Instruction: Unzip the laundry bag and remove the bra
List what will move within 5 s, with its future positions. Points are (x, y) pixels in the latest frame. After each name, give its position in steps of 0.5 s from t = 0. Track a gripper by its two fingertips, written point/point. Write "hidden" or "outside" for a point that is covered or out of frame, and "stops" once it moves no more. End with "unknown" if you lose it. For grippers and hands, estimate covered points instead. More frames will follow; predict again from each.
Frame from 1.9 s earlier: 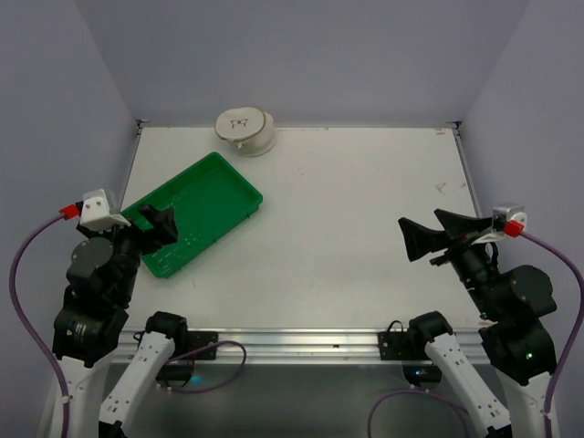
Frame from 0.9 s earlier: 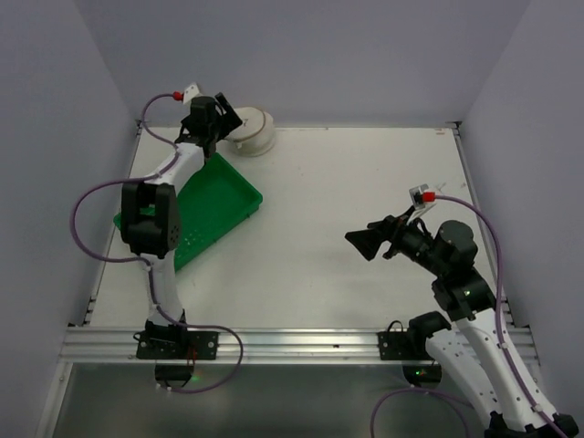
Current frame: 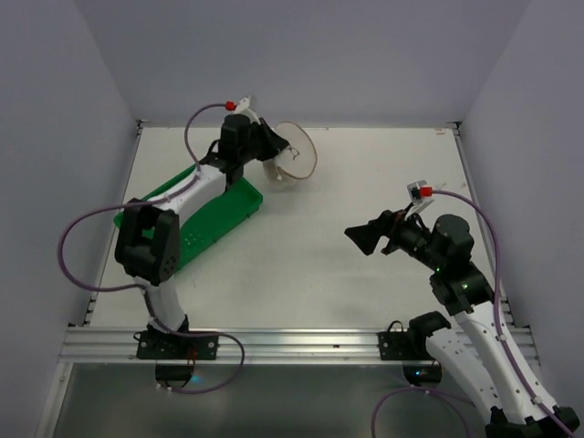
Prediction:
white mesh laundry bag: (289, 153) (299, 236) (293, 241) (292, 243) (290, 243) (289, 242) (288, 243) (292, 246) (287, 243) (287, 247) (284, 250)
robot's left gripper: (285, 142)/(285, 142) (289, 226)/(289, 226) (284, 234)/(284, 234) (279, 236)/(279, 236) (279, 236)/(279, 236) (278, 235)/(278, 235) (276, 236)/(276, 236) (276, 238)/(276, 238) (259, 216)/(285, 208) (241, 261)/(261, 246) (263, 251)/(263, 251)
robot's right gripper: (347, 229)/(367, 223) (315, 251)/(333, 243) (286, 274)/(295, 270) (278, 261)/(285, 258) (276, 266)/(281, 264) (275, 269)/(279, 268) (286, 266)/(286, 266) (322, 261)/(322, 261) (290, 263)/(290, 263) (269, 264)/(269, 264) (275, 268)/(275, 268)

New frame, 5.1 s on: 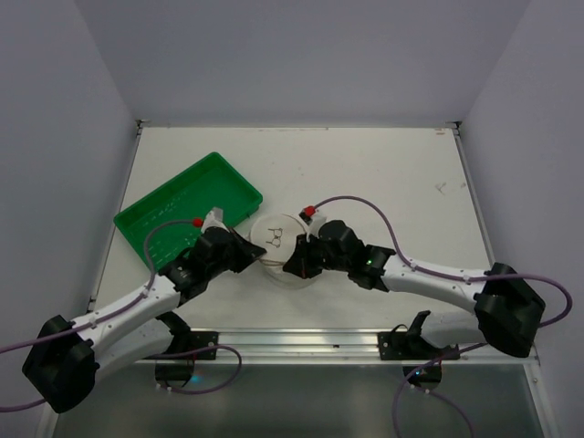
white mesh laundry bag: (283, 250) (291, 243) (299, 244) (297, 241) (294, 238) (299, 230) (295, 234) (294, 235) (293, 235) (290, 250) (290, 250)
robot's left gripper: (263, 250)/(263, 250) (271, 235)/(271, 234) (262, 201)/(287, 194) (267, 244)/(284, 237) (274, 235)/(274, 235) (277, 203)/(287, 202) (245, 222)/(268, 214) (272, 234)/(272, 234) (272, 249)/(272, 249) (252, 251)/(270, 243) (262, 226)/(279, 228)
robot's right gripper: (284, 267)/(284, 267) (320, 255)/(320, 255) (288, 262)/(288, 262) (276, 257)/(276, 257) (301, 258)/(301, 258) (297, 261)/(297, 261) (273, 250)/(273, 250) (283, 255)/(283, 255) (328, 250)/(328, 250) (323, 243)/(343, 237) (321, 244)/(341, 238)

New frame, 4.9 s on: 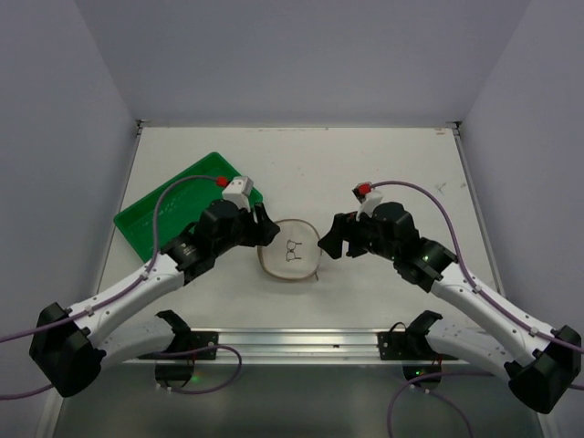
white mesh laundry bag: (290, 250) (290, 250) (297, 253) (302, 255) (321, 272) (325, 271) (324, 271) (324, 271) (323, 271) (322, 271) (318, 269)
robot's left gripper: (261, 227)/(278, 228) (267, 227)/(282, 231) (279, 229)/(279, 229) (313, 244)/(313, 244) (345, 280)/(354, 303) (306, 239)/(324, 249) (293, 237)/(308, 242) (288, 243)/(303, 248) (287, 244)/(302, 249) (286, 243)/(301, 248) (283, 241)/(300, 245)
robot's right gripper: (320, 242)/(340, 236) (324, 249)/(344, 243) (327, 248)/(347, 242) (351, 234)/(375, 231) (366, 229)/(391, 229) (326, 257)/(347, 262) (313, 265)/(328, 271) (321, 268)/(322, 268) (325, 254)/(332, 256) (316, 252)/(322, 253) (317, 250)/(317, 250)

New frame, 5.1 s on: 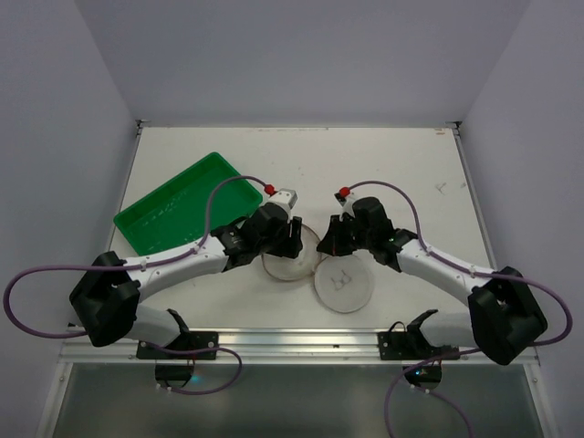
white bra: (291, 254) (290, 251) (290, 253) (291, 230) (292, 206) (254, 168) (204, 199) (197, 210) stops
robot's left gripper: (283, 241)/(301, 246) (279, 235)/(303, 237) (289, 247)/(295, 247) (301, 242)/(301, 242) (286, 207)/(286, 207) (227, 144)/(227, 144) (188, 187)/(188, 187) (203, 202)/(212, 197) (251, 200)/(277, 198) (307, 238)/(318, 241) (294, 242)/(316, 248)
robot's right gripper: (318, 248)/(318, 248) (319, 246)/(319, 246) (318, 247)/(318, 247) (328, 248)/(328, 248) (334, 251)/(334, 251) stops

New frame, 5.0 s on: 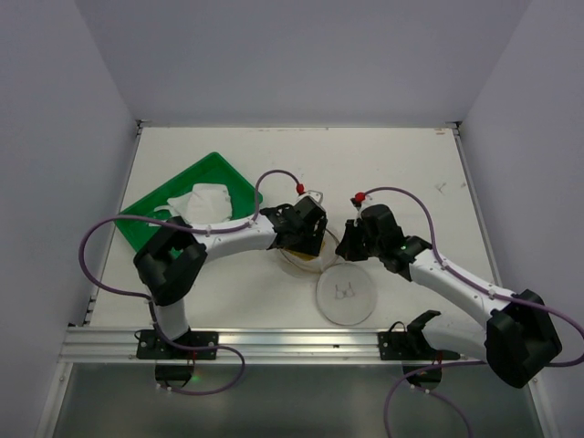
white mesh laundry bag: (326, 270) (328, 270) (326, 272) (326, 275) (328, 276) (329, 276) (329, 275) (316, 262) (305, 253) stops
yellow bra: (304, 245) (307, 244) (304, 248) (314, 219) (264, 176) (219, 192) (181, 226) (172, 237) (166, 234) stops
robot's left gripper: (292, 243)/(316, 249) (308, 249)/(310, 250) (302, 254)/(302, 254) (312, 228)/(312, 228) (276, 170)/(276, 170) (172, 201)/(172, 200) (164, 234)/(168, 230) (172, 221)/(197, 205) (236, 239)/(258, 237) (247, 258)/(261, 256) (245, 259)/(256, 257)
robot's right gripper: (337, 250)/(337, 250) (335, 251)/(335, 251) (336, 247)/(336, 247) (332, 251)/(332, 251) (337, 257)/(337, 257) (339, 254)/(339, 254) (337, 253)/(337, 253) (319, 239)/(319, 239) (305, 229)/(318, 224) (357, 255)/(374, 260) (350, 256)/(360, 260)

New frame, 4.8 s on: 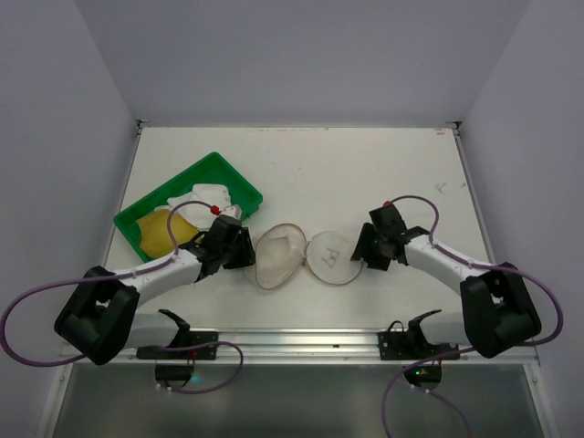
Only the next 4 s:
white mesh laundry bag: (305, 257) (309, 249) (315, 245) (317, 253) (316, 258) stops
robot's left gripper: (244, 260)/(256, 258) (247, 258)/(257, 256) (275, 261)/(277, 261) (292, 263)/(293, 263) (295, 266)/(296, 266) (288, 269)/(294, 268) (253, 248)/(281, 240) (183, 217)/(213, 207) (98, 257)/(123, 247)
robot's right gripper: (352, 258)/(366, 264) (358, 256)/(358, 256) (365, 221)/(365, 221) (316, 247)/(316, 247) (292, 252)/(292, 252) (293, 258)/(301, 258) (300, 210)/(327, 210) (388, 188)/(421, 192) (446, 237)/(480, 236)

